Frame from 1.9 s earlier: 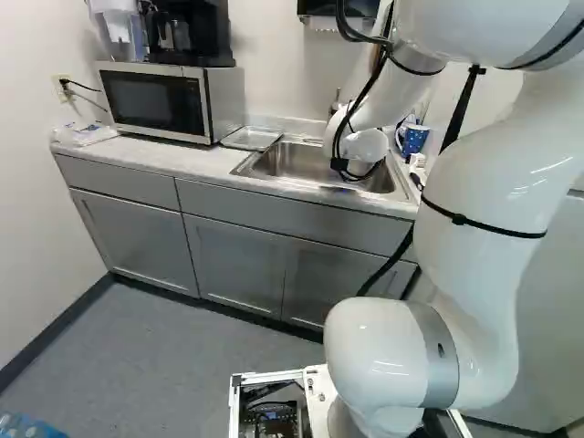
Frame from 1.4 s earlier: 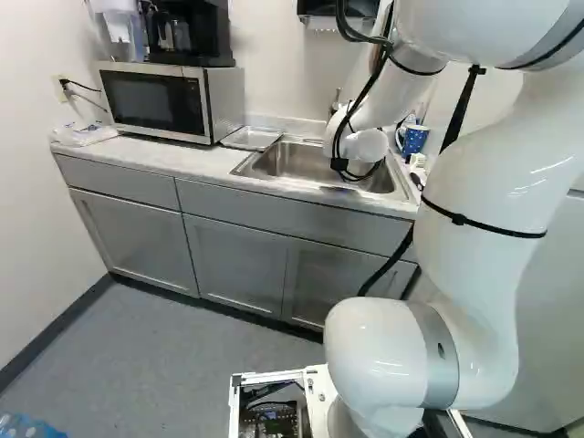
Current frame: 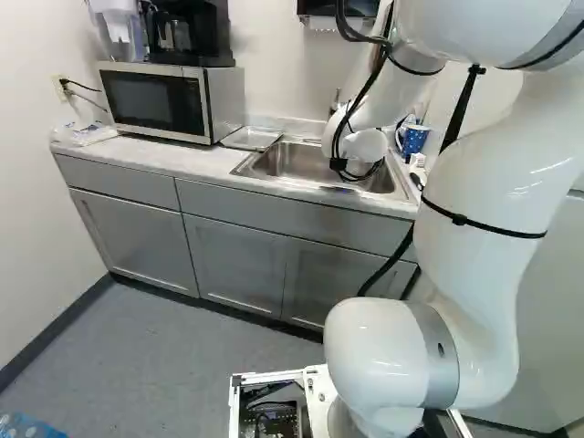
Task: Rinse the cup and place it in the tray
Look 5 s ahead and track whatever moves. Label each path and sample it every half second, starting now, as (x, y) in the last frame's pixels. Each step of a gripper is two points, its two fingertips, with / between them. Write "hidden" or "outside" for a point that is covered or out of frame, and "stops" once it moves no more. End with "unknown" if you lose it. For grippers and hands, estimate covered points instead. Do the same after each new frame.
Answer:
robot gripper: (330, 142)/(353, 146) (322, 139)/(345, 142) (313, 135)/(336, 138) (305, 130)/(328, 133) (296, 122)/(319, 124) (289, 118)/(312, 120) (288, 116)/(310, 121) (289, 113)/(308, 124) (291, 111)/(307, 126) (294, 109)/(304, 127) (298, 107)/(301, 128)

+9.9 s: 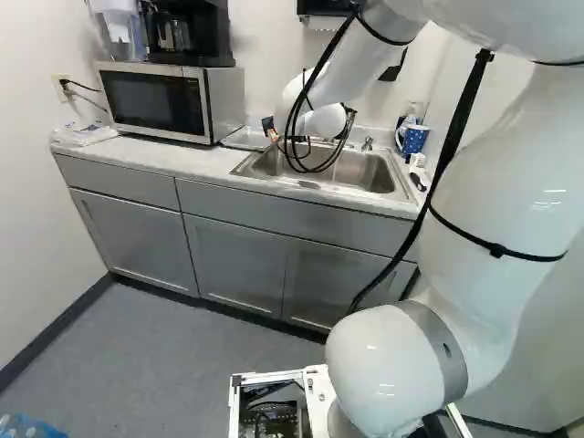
robot gripper: (297, 108)/(301, 128) (295, 109)/(304, 127) (292, 111)/(306, 125) (289, 113)/(308, 124) (288, 115)/(310, 121) (283, 115)/(305, 119) (277, 114)/(299, 118) (271, 113)/(293, 116) (262, 112)/(283, 115) (254, 113)/(274, 115) (251, 119)/(270, 122)

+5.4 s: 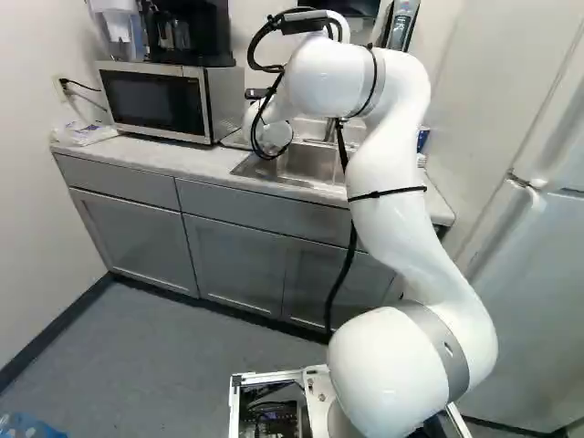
robot gripper: (249, 124)/(267, 126) (249, 124)/(267, 126) (248, 125)/(267, 127) (246, 124)/(270, 127) (243, 123)/(274, 127) (242, 117)/(275, 121) (244, 112)/(279, 115) (253, 104)/(290, 108) (264, 99)/(301, 103) (274, 94)/(313, 99) (283, 88)/(322, 93)

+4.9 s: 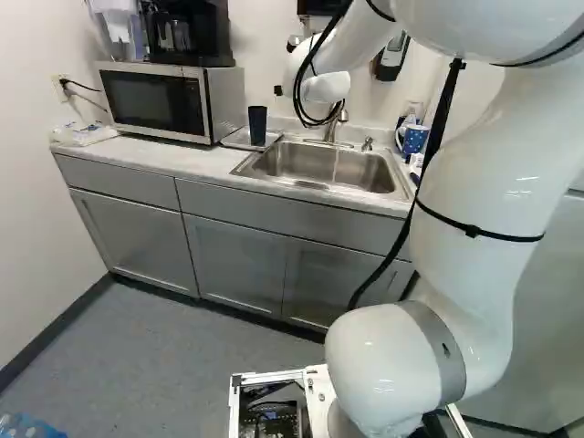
robot gripper: (281, 89)/(320, 94) (288, 84)/(328, 89) (298, 78)/(336, 82) (306, 70)/(341, 75) (307, 73)/(342, 77) (308, 76)/(342, 80) (307, 79)/(339, 83) (307, 81)/(339, 86) stops

